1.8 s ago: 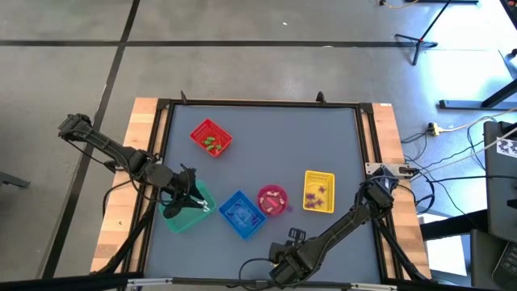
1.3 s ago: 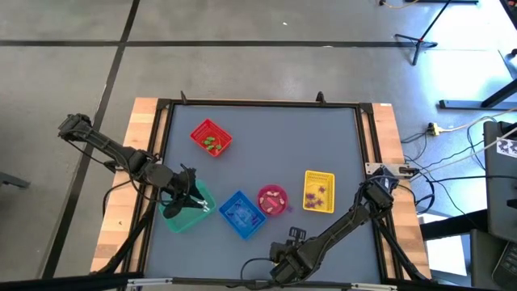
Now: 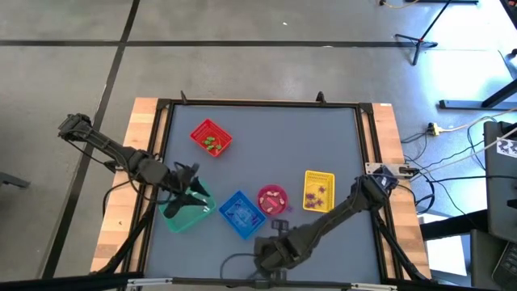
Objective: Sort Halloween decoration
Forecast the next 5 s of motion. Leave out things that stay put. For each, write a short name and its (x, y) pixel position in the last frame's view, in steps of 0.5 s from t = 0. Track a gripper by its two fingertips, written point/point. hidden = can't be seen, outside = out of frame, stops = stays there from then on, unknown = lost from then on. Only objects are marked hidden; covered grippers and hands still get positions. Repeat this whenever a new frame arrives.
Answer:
robot's left gripper: (210, 199)/(207, 206) (213, 193)/(210, 201) (214, 190)/(211, 198) (214, 190)/(211, 197) (215, 185)/(213, 192) (216, 182)/(214, 189) (216, 182)/(214, 189) (216, 182)/(214, 189) (214, 174)/(212, 182) (199, 158)/(198, 166) (186, 149)/(185, 157)
robot's right gripper: (271, 252)/(271, 250) (230, 216)/(230, 213) (218, 187)/(218, 184) (217, 144)/(218, 142) (215, 130)/(216, 128) (214, 131)/(215, 129) (213, 132)/(215, 128) (217, 136)/(219, 128) (245, 164)/(244, 153) (275, 203)/(274, 192) (289, 226)/(287, 216)

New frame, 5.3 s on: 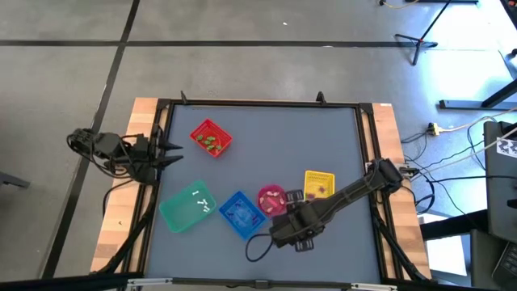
robot's left gripper: (184, 149)/(184, 157) (183, 147)/(183, 154) (195, 156)/(195, 163) (197, 155)/(198, 162) (197, 155)/(198, 162) (197, 155)/(198, 162) (197, 155)/(198, 163) (197, 158)/(198, 165) (197, 158)/(198, 165) (200, 158)/(201, 165) (199, 146)/(202, 153)
robot's right gripper: (295, 225)/(293, 215) (298, 225)/(296, 216) (291, 218)/(289, 209) (293, 221)/(289, 213) (289, 214)/(285, 206) (291, 213)/(288, 204) (292, 214)/(288, 206) (292, 213)/(289, 208) stops

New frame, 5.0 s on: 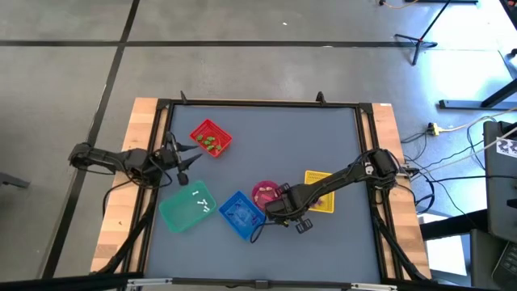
robot's left gripper: (200, 147)/(202, 154) (203, 163)/(203, 171) stops

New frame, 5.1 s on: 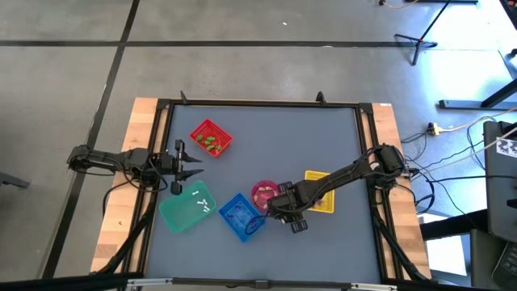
robot's right gripper: (289, 217)/(287, 208) (288, 214)/(287, 212) (288, 213)/(288, 212) (288, 213)/(288, 212) (291, 215)/(291, 215) (311, 203)/(311, 203) (325, 194)/(325, 194) (325, 191)/(325, 189) (318, 192)/(317, 187) (291, 190)/(291, 189) (291, 171)/(291, 170)

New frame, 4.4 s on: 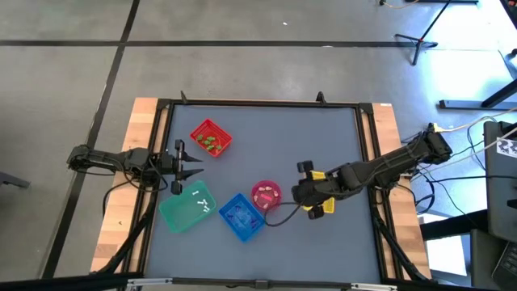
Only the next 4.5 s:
robot's right gripper: (294, 191)/(294, 190) (290, 173)/(290, 173) (300, 169)/(300, 168) (315, 170)/(315, 169) (323, 174)/(323, 174) stops

